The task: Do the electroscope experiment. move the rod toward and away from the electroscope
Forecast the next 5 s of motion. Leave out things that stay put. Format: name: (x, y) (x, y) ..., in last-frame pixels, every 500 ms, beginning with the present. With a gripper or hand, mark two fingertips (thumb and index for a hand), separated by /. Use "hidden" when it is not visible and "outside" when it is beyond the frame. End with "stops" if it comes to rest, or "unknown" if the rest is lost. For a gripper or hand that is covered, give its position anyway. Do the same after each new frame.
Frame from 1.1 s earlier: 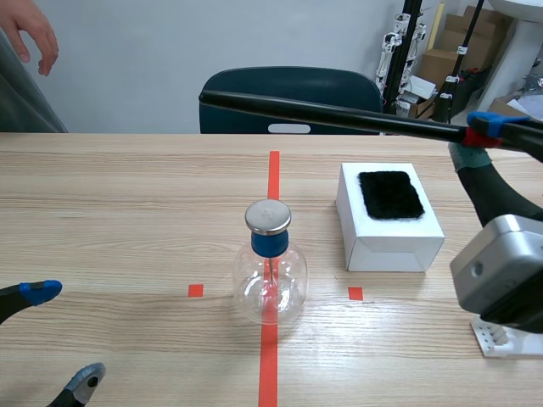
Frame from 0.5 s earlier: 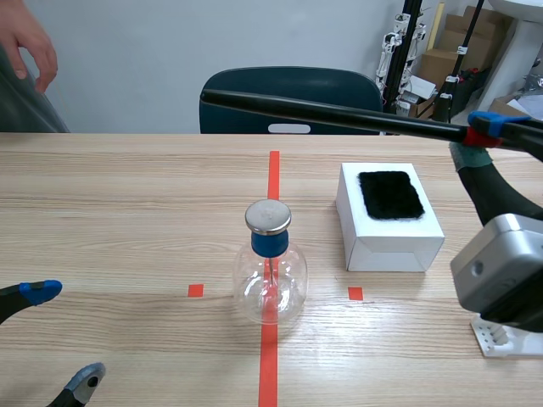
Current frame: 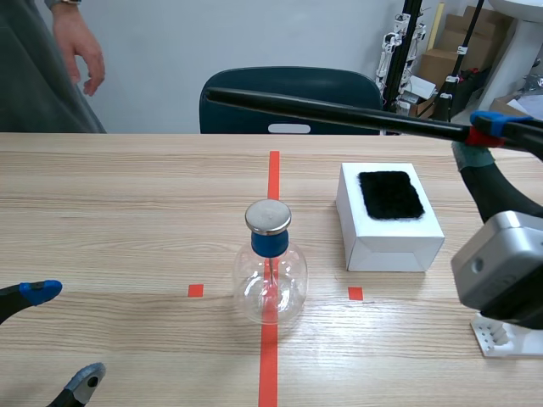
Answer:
black rod with red tape: (383, 120) (395, 88) (399, 88) (400, 128) (397, 168) (395, 169) (426, 131) (459, 119) (462, 151) (445, 156) (436, 160)
human hand: (76, 81)/(87, 92) (186, 67)/(189, 74) (190, 68)/(192, 76) (184, 53)/(182, 62) (191, 64)/(190, 75) (195, 72)/(196, 80) (190, 76)/(191, 84) (144, 80)/(151, 89) (60, 76)/(77, 87) (14, 71)/(31, 88) (1, 72)/(18, 90)
robot's right gripper: (472, 132)/(484, 118) (487, 100)/(500, 85) (471, 102)/(480, 88) (467, 129)/(472, 117) (460, 156)/(463, 146) (457, 158)/(460, 148) (506, 120)/(515, 106) outside outside outside outside

